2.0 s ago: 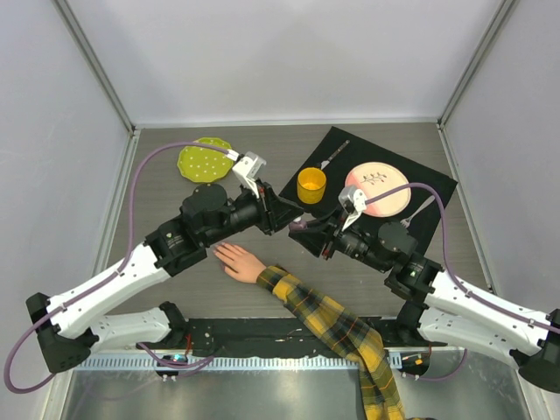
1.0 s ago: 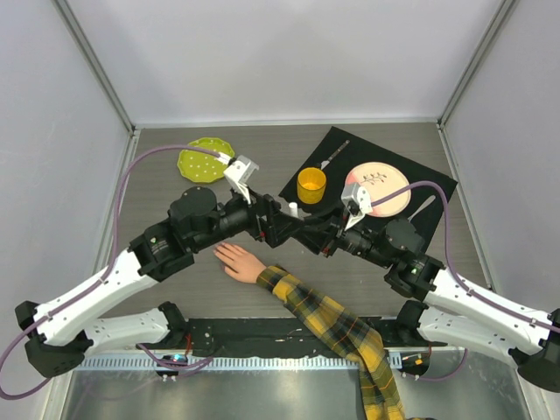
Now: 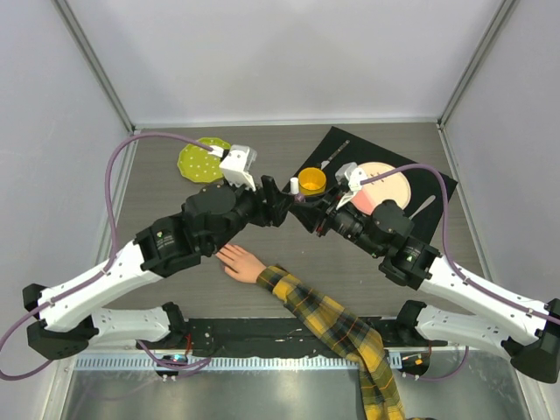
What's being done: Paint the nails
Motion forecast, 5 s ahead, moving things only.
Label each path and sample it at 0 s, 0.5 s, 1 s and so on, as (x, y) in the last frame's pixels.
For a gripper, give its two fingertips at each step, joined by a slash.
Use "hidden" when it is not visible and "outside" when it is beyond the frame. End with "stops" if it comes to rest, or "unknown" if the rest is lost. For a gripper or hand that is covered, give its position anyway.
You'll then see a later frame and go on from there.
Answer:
purple nail polish bottle with white cap: (296, 192) (297, 192) (297, 192) (296, 194) (297, 204) (297, 252) (298, 235) (302, 197) (303, 186) (302, 187) (303, 196)
robot's left gripper: (270, 189)/(292, 194) (284, 182)/(302, 187) (287, 182)/(304, 188) (289, 182)/(301, 186) (300, 190)/(304, 192) (308, 249)/(307, 255) (274, 203)/(287, 233) (272, 176)/(293, 188) (283, 174)/(303, 183) (291, 176)/(307, 182) (301, 180)/(305, 182)
robot's right gripper: (289, 203)/(295, 198) (290, 203)/(295, 197) (289, 204)/(295, 198) (288, 205)/(293, 200) (289, 210)/(294, 204) (294, 270)/(290, 261) (291, 245)/(291, 236) (294, 203)/(300, 198) stops

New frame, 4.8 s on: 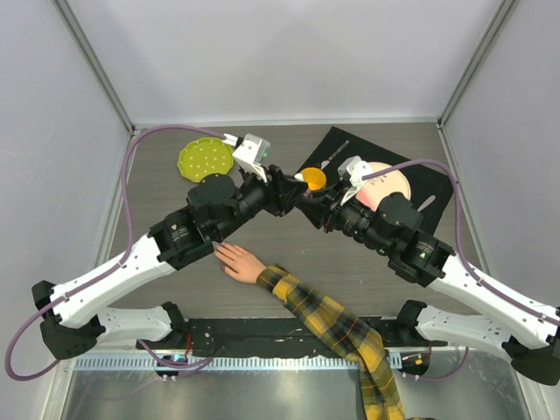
purple nail polish bottle with white cap: (302, 187) (305, 218) (302, 250) (293, 200) (296, 193) (303, 201) (295, 212) (287, 207) (291, 200) (297, 203) (301, 245)
robot's left gripper: (296, 177)/(306, 182) (310, 213)/(311, 215) (303, 222)/(305, 250) (257, 177)/(276, 190) (286, 178)/(302, 187) (307, 197)/(308, 198) (297, 215)/(302, 240) (261, 182)/(282, 199) (280, 185)/(295, 195) (298, 195)/(299, 196) (306, 248)/(305, 250)
robot's right gripper: (296, 200)/(301, 194) (296, 230)/(298, 222) (295, 264)/(292, 254) (288, 210)/(292, 203) (291, 203)/(297, 196) (295, 215)/(299, 207) (292, 261)/(290, 252) (282, 220)/(286, 212) (285, 211)/(290, 204) (290, 212)/(294, 205) (296, 274)/(292, 265)

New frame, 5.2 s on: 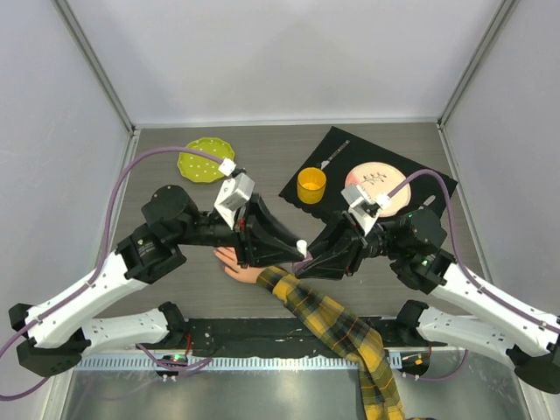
purple nail polish bottle with white cap: (302, 257) (292, 214) (294, 206) (295, 212) (294, 243) (295, 225) (297, 211) (299, 208) (298, 219) (295, 247) (296, 234)
robot's left gripper: (305, 242)/(304, 253) (257, 181)/(275, 199) (280, 183)/(299, 198) (295, 193)/(301, 198) (303, 242)/(303, 246) (285, 205)/(298, 235) (269, 186)/(292, 201) (280, 188)/(300, 200) (306, 201)/(307, 202) (308, 240)/(308, 244) (272, 196)/(284, 214)
robot's right gripper: (296, 273)/(292, 264) (287, 226)/(290, 218) (289, 217)/(293, 209) (289, 216)/(294, 209) (289, 267)/(286, 258) (293, 254)/(293, 245) (292, 221)/(297, 214) (293, 219)/(298, 212) (293, 219)/(298, 213) (289, 268)/(285, 259) (290, 242)/(291, 233)

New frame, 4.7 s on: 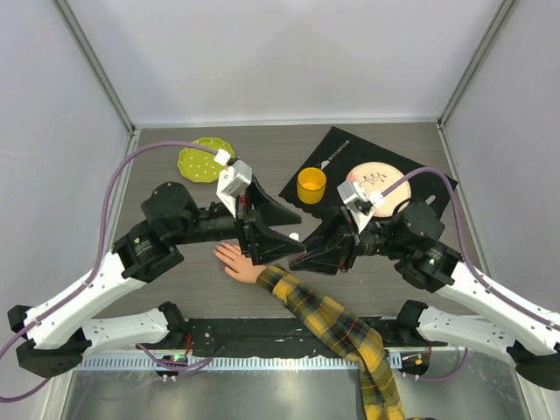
purple nail polish bottle with white cap: (296, 250) (297, 217) (297, 214) (298, 221) (295, 249) (289, 246) (288, 242) (288, 244) (288, 245) (280, 233) hidden
robot's left gripper: (300, 218)/(304, 244) (272, 190)/(288, 206) (289, 197)/(300, 206) (301, 209)/(302, 210) (302, 247)/(302, 249) (271, 205)/(286, 228) (275, 218)/(289, 237) (282, 230)/(288, 240) (289, 236)/(292, 243) (284, 230)/(286, 232) (277, 198)/(280, 199)
robot's right gripper: (289, 263)/(287, 254) (291, 230)/(295, 222) (292, 225)/(296, 217) (292, 226)/(296, 218) (289, 273)/(285, 265) (284, 252)/(284, 244) (285, 254)/(287, 246) (286, 257)/(287, 248) (285, 257)/(286, 249) (284, 256)/(291, 232) (305, 230)/(331, 211)

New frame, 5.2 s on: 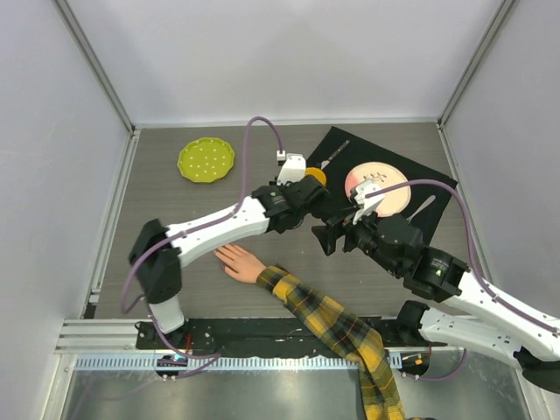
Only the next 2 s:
robot's left gripper: (279, 202)/(282, 202) (272, 212)/(275, 211) (267, 219)/(269, 218) (267, 220)/(269, 219) (259, 223)/(275, 217)

